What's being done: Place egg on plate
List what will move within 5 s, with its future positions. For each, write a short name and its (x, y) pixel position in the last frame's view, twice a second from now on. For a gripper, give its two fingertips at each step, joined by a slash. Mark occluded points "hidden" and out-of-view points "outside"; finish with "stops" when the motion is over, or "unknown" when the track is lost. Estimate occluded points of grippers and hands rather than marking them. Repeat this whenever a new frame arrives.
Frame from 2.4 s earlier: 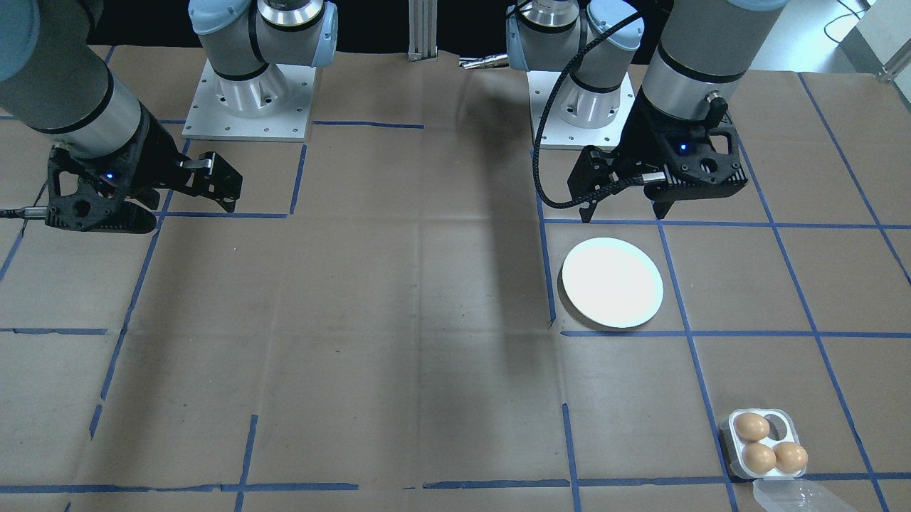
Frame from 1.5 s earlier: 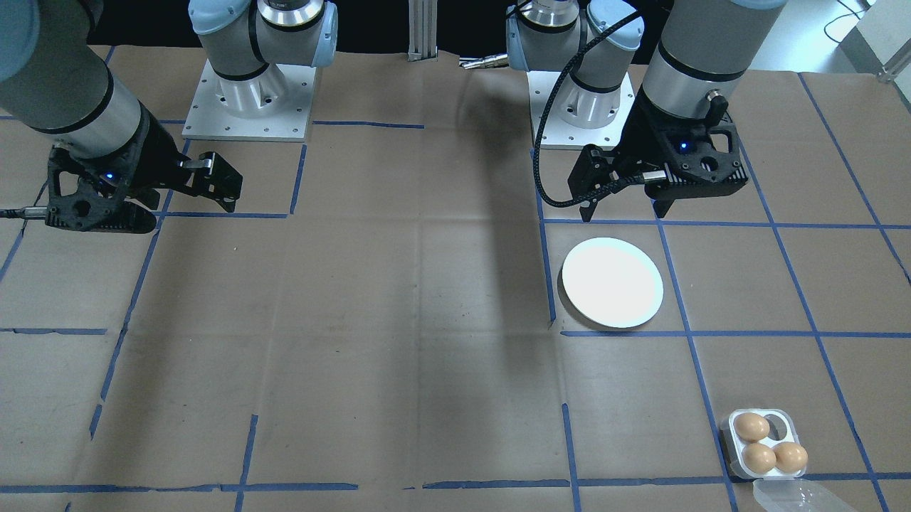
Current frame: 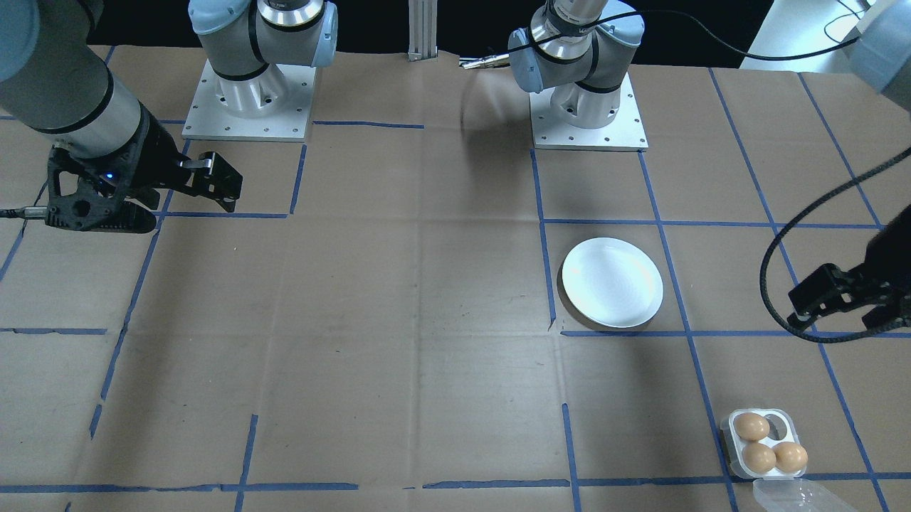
brown egg: (752, 425) (752, 425) (752, 425) (752, 425) (752, 425) (752, 426) (753, 428) (754, 429) (757, 430) (759, 430) (729, 391)
robot's left gripper: (867, 326)/(797, 327) (876, 392)/(811, 387) (814, 402)/(757, 397) (793, 408)/(739, 403) (791, 417)/(738, 413) (781, 423)/(737, 420) (777, 425)/(740, 423) (770, 429)/(737, 428) (761, 431)/(742, 430) (761, 430)/(750, 430) (788, 404)/(776, 404)

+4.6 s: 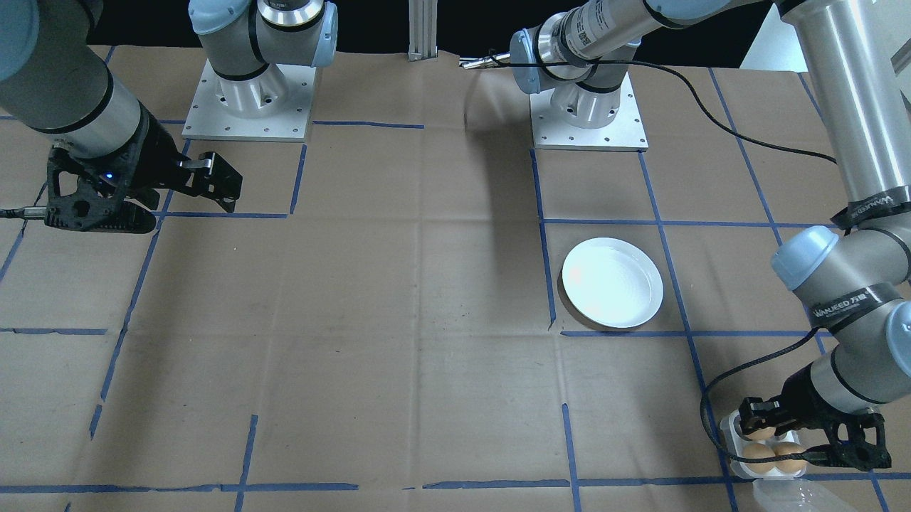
brown egg: (760, 430) (719, 379) (679, 329) (638, 279) (626, 284) (617, 294) (616, 304) (619, 314) stops
robot's left gripper: (765, 429)/(754, 429) (793, 385)/(781, 384) (733, 314)/(722, 314) (643, 276)/(633, 276) (621, 287)/(609, 287) (645, 284)/(597, 285) (663, 282)/(612, 284) (705, 271)/(647, 273) (763, 323)/(701, 325) (840, 376)/(771, 362) (881, 421)/(812, 393)

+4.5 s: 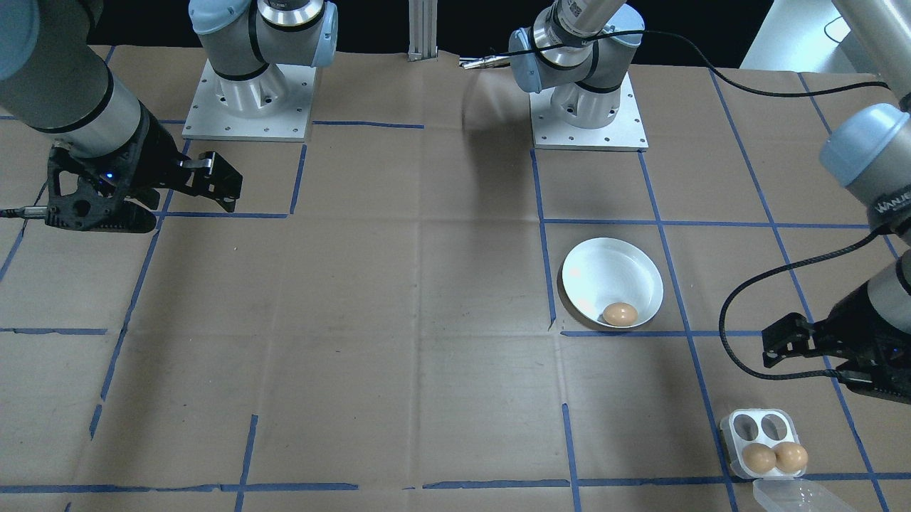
brown egg: (790, 457) (790, 457) (790, 457) (790, 457) (790, 457) (790, 457) (790, 457) (791, 459) (792, 461) (803, 448) (820, 424)
robot's left gripper: (837, 375)/(769, 361) (882, 420)/(812, 393) (862, 449)/(805, 399) (833, 473)/(788, 418) (816, 478)/(776, 425) (810, 478)/(775, 431) (804, 475)/(776, 438) (799, 471)/(781, 446) (798, 469)/(785, 451) (813, 469)/(799, 452) (834, 434)/(817, 417)

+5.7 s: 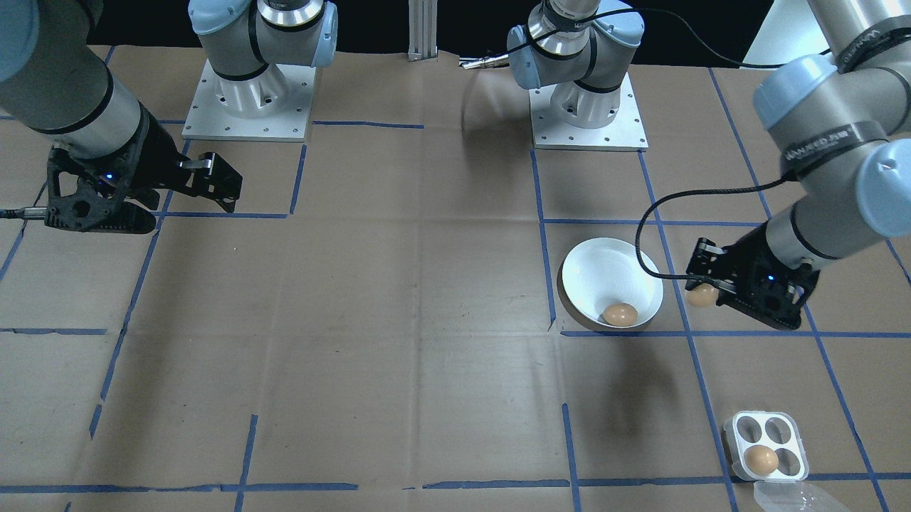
brown egg: (702, 294) (671, 292) (641, 289) (628, 284) (635, 277) (642, 271) stops
robot's left gripper: (715, 300)/(699, 292) (652, 275)/(637, 272) (639, 288)/(612, 286) (650, 287)/(602, 283) (671, 284)/(619, 281) (719, 294)/(660, 291) (798, 382)/(735, 383) (843, 458)/(782, 462) (809, 466)/(753, 469) (792, 467)/(741, 469) (782, 463)/(743, 463)

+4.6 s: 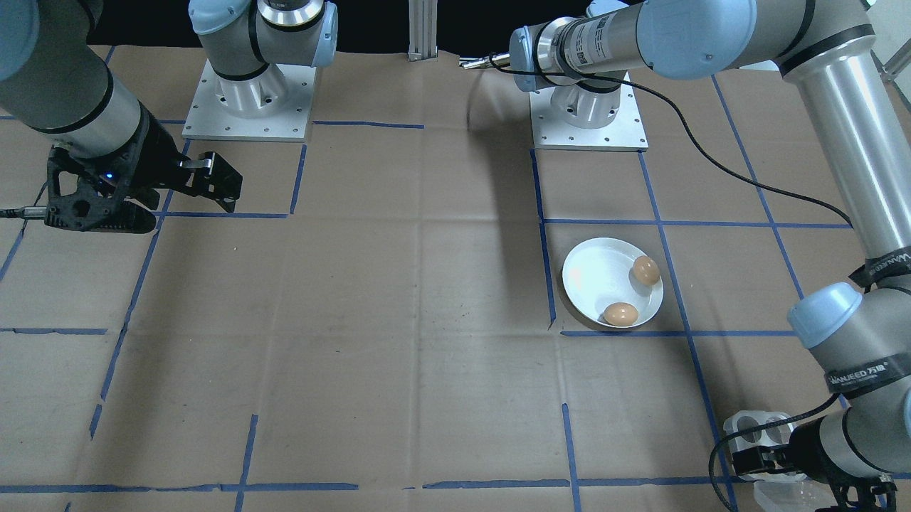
brown egg: hidden hidden hidden (763, 458) (771, 452) (777, 415) (737, 315) (661, 288) (615, 276) (609, 282) (612, 288)
robot's left gripper: (791, 467)/(741, 468) (779, 462)/(743, 462) (774, 459)/(745, 459) (770, 453)/(756, 453) (775, 450)/(768, 450) (792, 395)/(787, 395) (735, 305)/(731, 306) (650, 272)/(646, 273) (611, 276)/(607, 277) (630, 272)/(587, 279) (639, 268)/(592, 276)

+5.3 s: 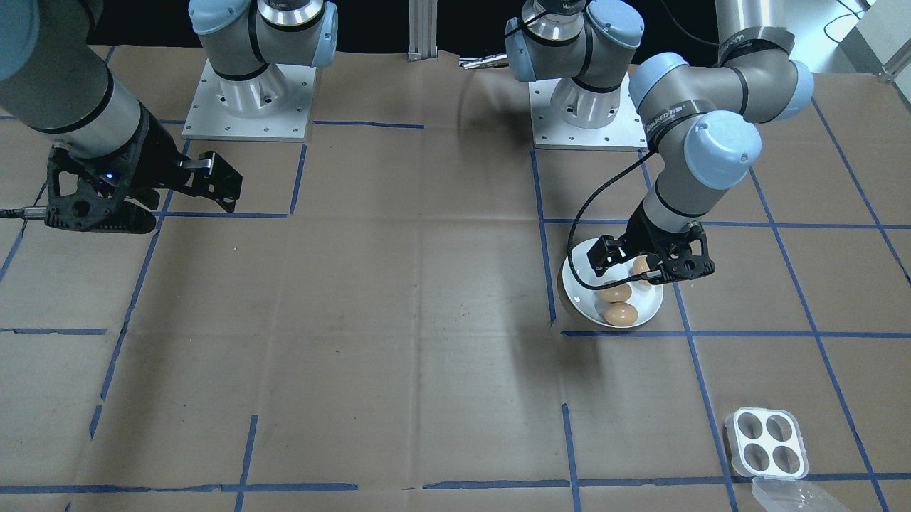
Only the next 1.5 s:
robot's left gripper: (659, 261)/(609, 269) (683, 234)/(625, 246) (657, 214)/(592, 224) (649, 209)/(581, 214)

